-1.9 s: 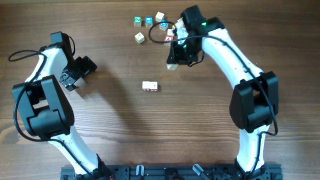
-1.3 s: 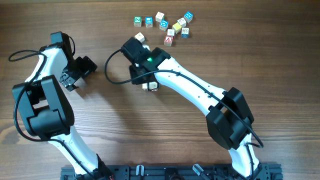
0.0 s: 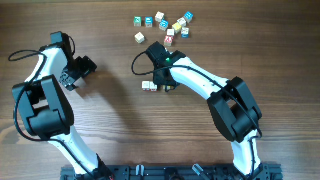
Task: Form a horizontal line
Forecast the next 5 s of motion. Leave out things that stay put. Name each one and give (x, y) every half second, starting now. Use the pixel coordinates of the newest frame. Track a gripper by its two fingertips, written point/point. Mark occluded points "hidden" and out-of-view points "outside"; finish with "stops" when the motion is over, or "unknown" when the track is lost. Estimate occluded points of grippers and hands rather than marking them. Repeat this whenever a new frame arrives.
robot's right gripper: (161, 80)/(171, 81) (169, 78)/(175, 79) (172, 78)/(178, 79) (173, 90)/(174, 91) (172, 90)/(173, 90) (171, 88)/(172, 88) (169, 87)/(174, 88) (170, 87)/(172, 87) (167, 86)/(167, 86) (169, 93)/(169, 93) (160, 97)/(160, 97)

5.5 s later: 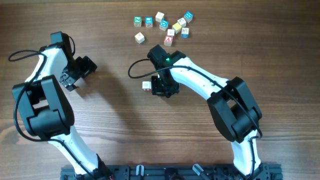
red letter A block: (169, 41) (169, 41) (169, 41) hidden (169, 41) hidden (161, 41) stops
robot's right gripper: (159, 95)/(160, 95) (160, 95)/(160, 95) (159, 94)/(160, 94) (154, 26)/(154, 26) (165, 27)/(183, 25) (148, 40)/(165, 41) (159, 35)/(173, 36) (166, 30)/(176, 31) (169, 32)/(174, 33) (172, 14)/(179, 14) (148, 46)/(154, 46)

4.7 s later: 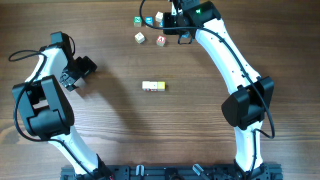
white block with red side: hidden hidden (174, 62) (178, 68) (183, 78) (183, 78) (184, 77) (179, 81) (174, 85) stops
robot's right gripper: (165, 27)/(171, 26) (131, 60)/(137, 59) (160, 63)/(166, 62) (174, 70)/(180, 70) (180, 77)/(190, 77) (180, 77)/(192, 75) (181, 70)/(193, 69) (181, 74)/(190, 73) (170, 81)/(176, 81) stops

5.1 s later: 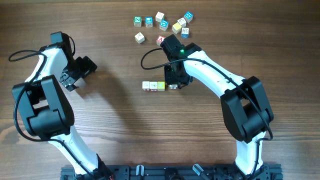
robot's right gripper: (170, 81)/(178, 81) (169, 72)/(181, 72) (171, 69)/(190, 70) (175, 72)/(185, 73) (174, 73)/(181, 74) (175, 76)/(181, 77) (174, 79)/(180, 80) (174, 75)/(180, 76) (182, 80)/(188, 81) (180, 82)/(186, 83) (179, 82)/(186, 83)

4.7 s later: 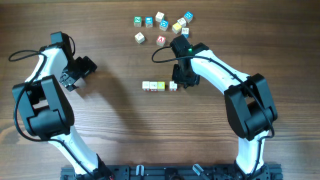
robot's right gripper: (179, 82)/(186, 83) (179, 82)/(185, 83) (178, 83)/(184, 84) (177, 83)/(183, 84) (175, 84)/(181, 85) (176, 83)/(182, 84) (175, 84)/(181, 85) (174, 85)/(180, 86) (173, 86)/(179, 87) (177, 90)/(182, 91) (172, 101)/(176, 101)

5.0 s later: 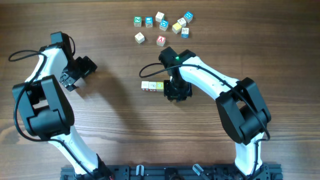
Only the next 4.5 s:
robot's right gripper: (172, 101)/(176, 101) (168, 96)/(173, 96) (166, 94)/(172, 94) (166, 93)/(171, 93) (173, 98)/(177, 98) (189, 64)/(211, 68) (182, 42)/(205, 46) stops

